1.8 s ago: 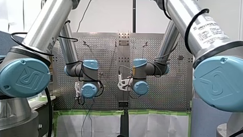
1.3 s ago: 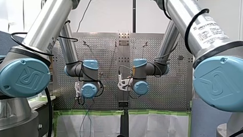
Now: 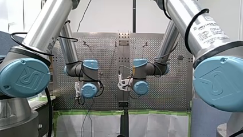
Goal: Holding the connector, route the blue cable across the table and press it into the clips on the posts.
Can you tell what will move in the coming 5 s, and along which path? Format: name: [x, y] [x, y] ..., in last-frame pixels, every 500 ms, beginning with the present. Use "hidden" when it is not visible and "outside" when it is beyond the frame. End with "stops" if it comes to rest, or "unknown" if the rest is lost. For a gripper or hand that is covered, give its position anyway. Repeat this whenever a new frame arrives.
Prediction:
thin blue cable with connector: [89, 111] [89, 111] [89, 111] [89, 111] [89, 111] [89, 111] [89, 111] [87, 111] [86, 109] [86, 105] [85, 99]
robot's left gripper: [99, 83] [99, 83] [99, 83] [99, 83] [99, 83] [99, 83] [99, 83] [93, 87] [93, 86] [92, 77] [89, 63]
robot's right gripper: [130, 82] [130, 82] [130, 82] [130, 82] [130, 82] [128, 87] [127, 89] [127, 89] [128, 89] [121, 72] [117, 55]

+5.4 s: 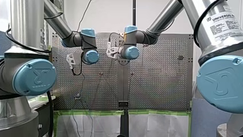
thin blue cable with connector: [84, 96] [82, 94] [82, 93] [81, 92] [81, 91] [80, 92] [80, 92] [80, 92] [80, 92] [81, 91] [82, 91]
robot's left gripper: [85, 54] [79, 46] [80, 49] [77, 44] [77, 43] [74, 42] [78, 44] [78, 48] [77, 51] [77, 52] [79, 51]
robot's right gripper: [114, 54] [112, 53] [109, 47] [106, 44] [104, 42] [103, 46] [103, 44] [104, 44] [107, 44] stops

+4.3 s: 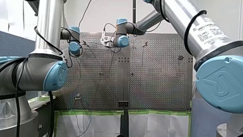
robot's left gripper: [77, 52] [79, 53] [79, 47] [81, 38] [86, 39] [90, 40] [91, 42] [90, 42] [89, 46] [90, 52] [91, 62]
robot's right gripper: [107, 45] [107, 45] [107, 45] [107, 45] [108, 45] [109, 45] [109, 46] [109, 46] [109, 48] [112, 55] [114, 66]

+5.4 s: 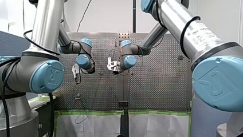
robot's left gripper: [93, 70] [94, 74] [95, 76] [94, 73] [92, 74] [93, 73] [96, 70] [103, 68] [106, 70] [108, 71] [107, 71]
robot's right gripper: [114, 72] [116, 73] [117, 72] [120, 72] [121, 72] [121, 72] [122, 72] stops

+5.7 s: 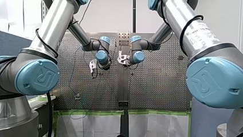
thin blue cable with connector: [84, 84] [86, 79] [90, 74] [92, 72] [93, 71] [94, 71] [95, 70] [95, 70] [95, 70] [96, 69] [97, 68]
robot's left gripper: [108, 67] [105, 57] [104, 46] [108, 46] [107, 45] [109, 46] [107, 48] [107, 49] [107, 48] [111, 40] [118, 34]
robot's right gripper: [124, 65] [125, 54] [128, 42] [129, 45] [130, 44] [132, 43] [137, 43] stops

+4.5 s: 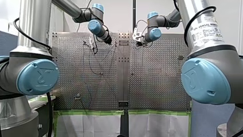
robot's left gripper: [111, 40] [118, 34] [123, 36] [125, 41] [124, 44] [123, 44] [123, 44] [124, 43] [123, 46] [125, 56] [126, 72]
robot's right gripper: [138, 43] [138, 42] [139, 41] [139, 41] [139, 41] [140, 41] [140, 41] [139, 41] [138, 45] [141, 55] [143, 62]

